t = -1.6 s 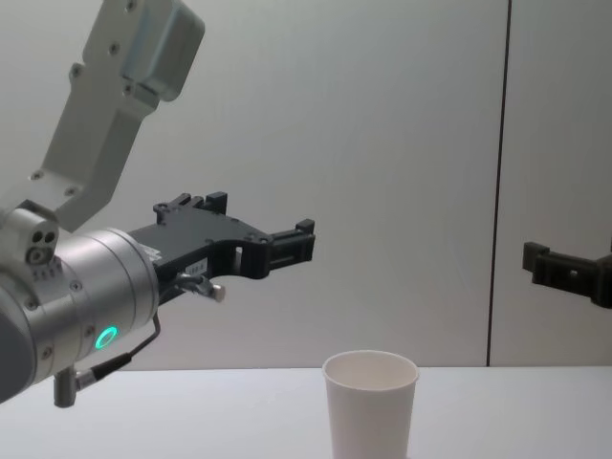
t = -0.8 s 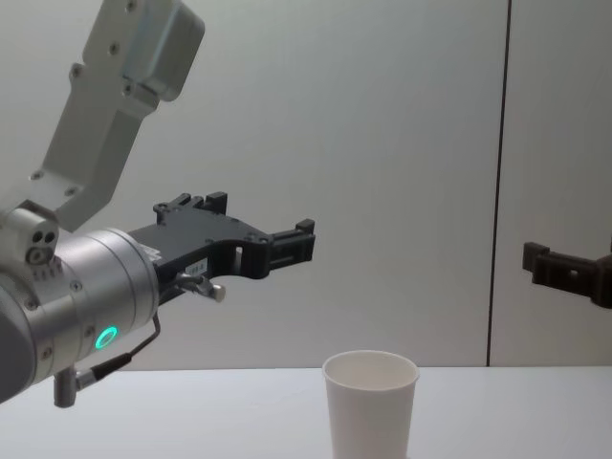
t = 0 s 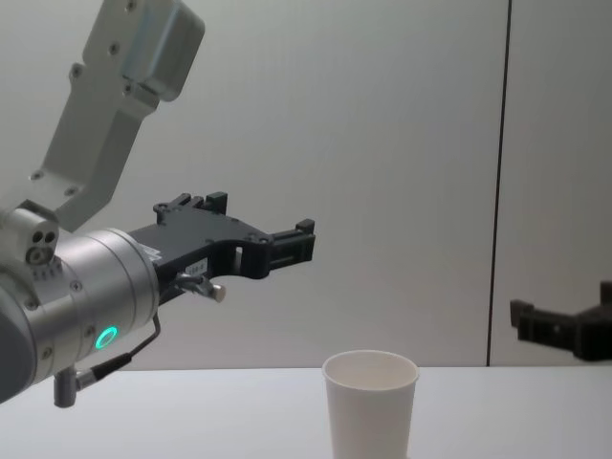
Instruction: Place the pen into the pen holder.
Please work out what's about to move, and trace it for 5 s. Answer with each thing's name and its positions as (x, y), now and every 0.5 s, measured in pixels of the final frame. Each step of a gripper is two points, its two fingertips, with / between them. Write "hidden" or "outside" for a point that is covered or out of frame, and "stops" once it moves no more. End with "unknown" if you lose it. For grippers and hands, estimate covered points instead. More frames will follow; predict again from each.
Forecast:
black marker with red ends: hidden hidden hidden hidden hidden hidden hidden hidden hidden (511, 453) (531, 430)
right gripper: (516, 313)/(606, 293) (518, 364)/(607, 347) (519, 414)/(608, 401) outside outside outside outside outside outside outside (518, 422)/(539, 411)

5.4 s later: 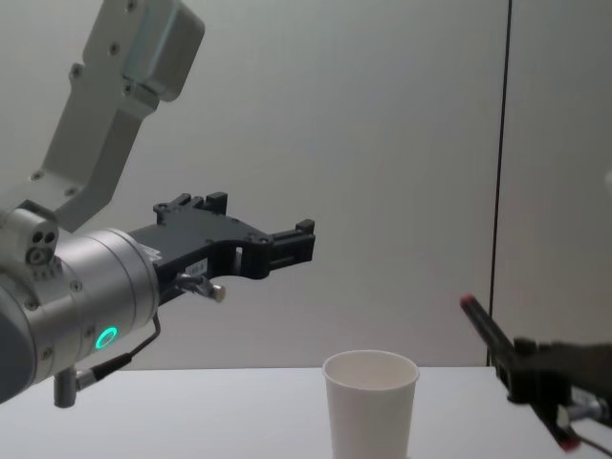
black marker with red ends: (519, 373) (473, 290) (430, 266) (394, 269) (373, 281) (361, 300) (354, 335) (352, 365) (355, 380) stops
right gripper: (503, 361)/(523, 348) (457, 279)/(479, 269) (414, 255)/(434, 246) (380, 258)/(399, 249) (360, 270)/(379, 261) (348, 278)/(369, 269) (339, 289)/(364, 277) (327, 297)/(366, 278) (318, 299)/(378, 271) (338, 290)/(408, 262) (397, 276)/(473, 255)

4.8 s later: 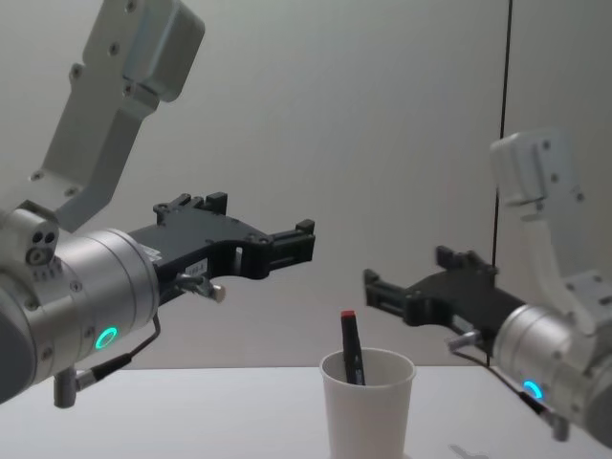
left gripper: (220, 202)/(307, 230) (220, 202)/(307, 230) (220, 202)/(307, 230) (206, 236)/(293, 259) (192, 270)/(280, 287) (178, 304)/(266, 316) (171, 377)/(257, 384) (163, 437)/(248, 444) outside outside outside
right gripper: (369, 279)/(443, 255) (438, 272)/(519, 253) (491, 287)/(579, 270) (502, 289)/(590, 273) (513, 292)/(601, 276) (524, 295)/(610, 279) stops

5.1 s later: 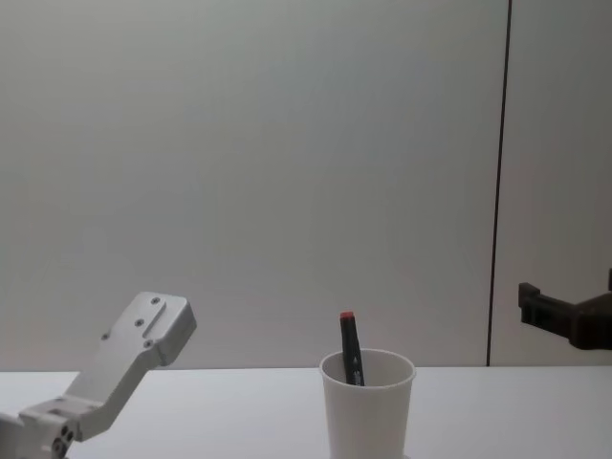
black click pen: hidden hidden hidden hidden (177, 444) (163, 391) (201, 326) (238, 260) (274, 208) (291, 208) (297, 208)
left gripper: outside outside outside outside outside (153, 393)/(171, 398) (186, 330)/(203, 336) (219, 267)/(236, 274) (251, 217)/(267, 225) (265, 219)/(282, 227) (270, 219)/(286, 228)
right gripper: (524, 295)/(610, 279) (524, 295)/(610, 279) (524, 295)/(610, 279) (524, 295)/(610, 279) (524, 295)/(610, 279) (524, 295)/(610, 279) (524, 295)/(610, 279) (524, 295)/(610, 279) (524, 295)/(610, 279) (522, 295)/(610, 279) (493, 288)/(580, 270)

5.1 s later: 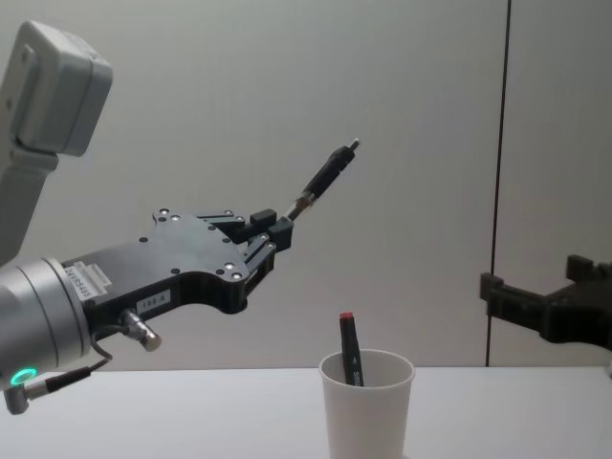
right gripper: (486, 286)/(573, 268) (442, 261)/(523, 249) (409, 237)/(486, 240) (371, 214)/(448, 231) (347, 183)/(415, 215) (334, 170)/(400, 211) (320, 160)/(386, 206) (304, 149)/(371, 200) (299, 147)/(360, 196) (299, 164)/(336, 193) (296, 175)/(318, 191)

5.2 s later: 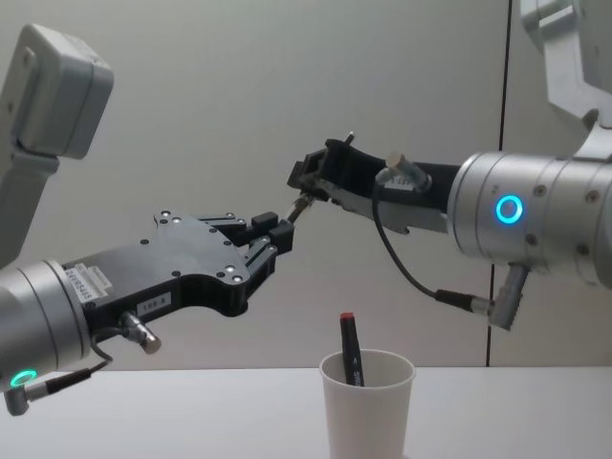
black click pen: (299, 208) (300, 206) (302, 201) (304, 195) (336, 190) (381, 189) (372, 211) (361, 264) (348, 337) (338, 395) (338, 395)
left gripper: (273, 221)/(288, 230) (270, 217)/(294, 234) (261, 210)/(306, 244) (250, 203)/(318, 255) stops
right gripper: (295, 176)/(315, 190) (291, 177)/(313, 191) (292, 171)/(314, 186) (295, 164)/(317, 179) (327, 156)/(345, 166) (370, 164)/(389, 168) (358, 188)/(378, 191) (346, 214)/(378, 211) (333, 240)/(385, 230) (321, 262)/(393, 245) (310, 264)/(405, 243)

